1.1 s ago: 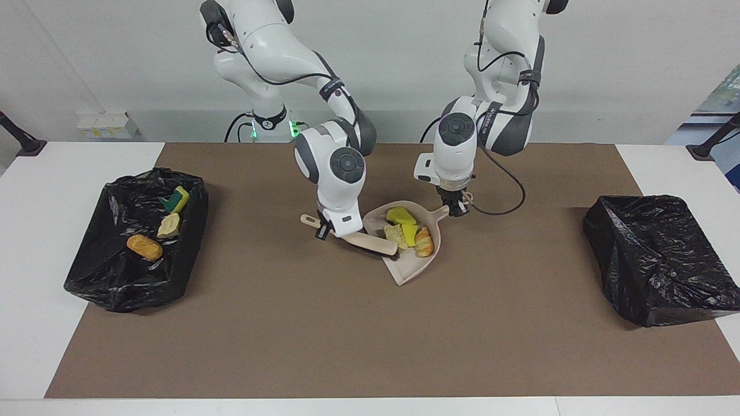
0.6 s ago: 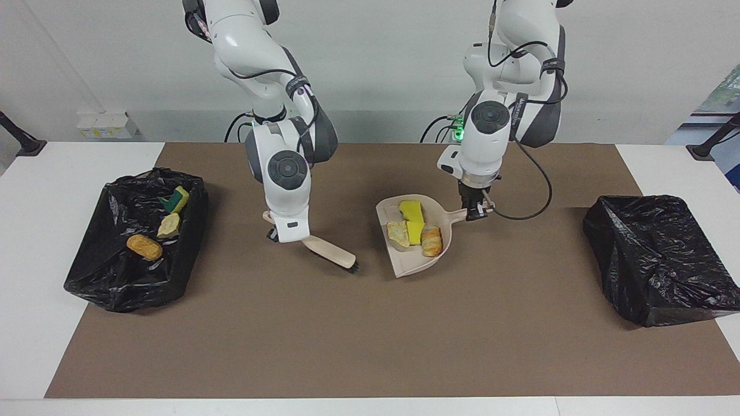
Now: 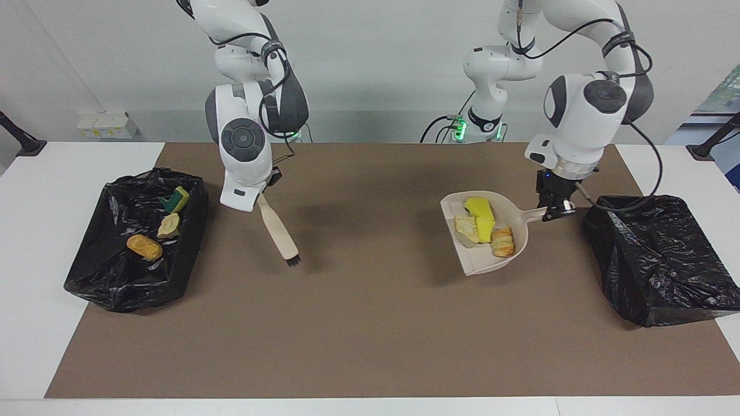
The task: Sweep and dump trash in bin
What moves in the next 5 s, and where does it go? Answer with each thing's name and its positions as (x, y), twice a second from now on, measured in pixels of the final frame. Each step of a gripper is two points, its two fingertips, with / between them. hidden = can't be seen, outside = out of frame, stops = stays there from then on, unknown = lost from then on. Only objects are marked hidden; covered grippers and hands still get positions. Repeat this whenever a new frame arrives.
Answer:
beige hand brush: (276, 229) (252, 222) (300, 204) (350, 186) (381, 177) (392, 176) stops
beige dustpan: (486, 231) (583, 236) (649, 234) (703, 230) (716, 226) (725, 218) (686, 219) (592, 236) (491, 255) (435, 271) (419, 280)
larger yellow sponge piece: (478, 207) (568, 211) (634, 210) (687, 206) (673, 209) (665, 216) stops
smaller yellow sponge piece: (483, 228) (582, 231) (650, 230) (704, 228) (682, 234) (672, 241) hidden (675, 243) stops
striped orange bread roll: (502, 240) (603, 244) (675, 241) (732, 237) (669, 237) (630, 239) hidden (630, 239) stops
pale bread piece: (466, 230) (565, 234) (632, 234) (684, 233) (679, 252) (670, 266) stops
robot's left gripper: (539, 210)/(544, 220) (640, 208)/(649, 217) (729, 197)/outside outside outside outside outside (635, 186)/(646, 194) (490, 207)/(501, 211) (417, 216)/(428, 216) (405, 231)/(415, 230)
robot's right gripper: (252, 196)/(261, 192) (243, 184)/(252, 183) (287, 170)/(296, 169) (345, 155)/(353, 155) (380, 146)/(387, 145) (382, 150)/(391, 149) (356, 153)/(387, 150) (291, 178)/(325, 172) (213, 188)/(250, 187) (178, 165)/(218, 165) (175, 164)/(215, 164)

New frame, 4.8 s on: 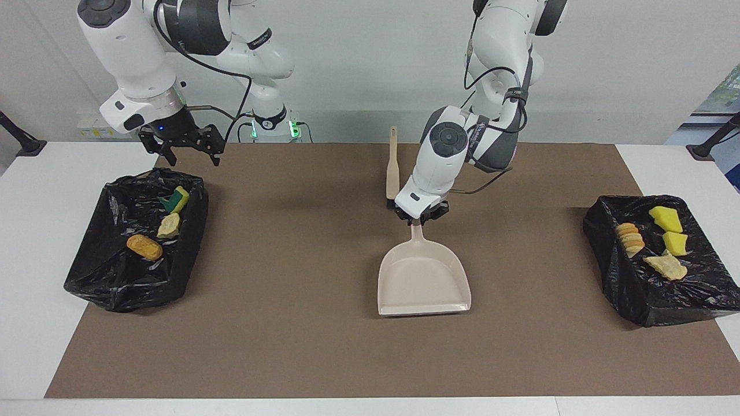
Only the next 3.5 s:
robot's left gripper: (409, 224)/(420, 224) (401, 233)/(416, 233) (415, 225)/(448, 225) (493, 209)/(528, 213) (541, 195)/(579, 202) (574, 168)/(617, 174) (567, 145)/(608, 151) (565, 144)/(606, 150)
robot's right gripper: (176, 163)/(216, 163) (172, 163)/(212, 164) (156, 161)/(195, 163) (154, 142)/(195, 144) (157, 139)/(199, 140) stops

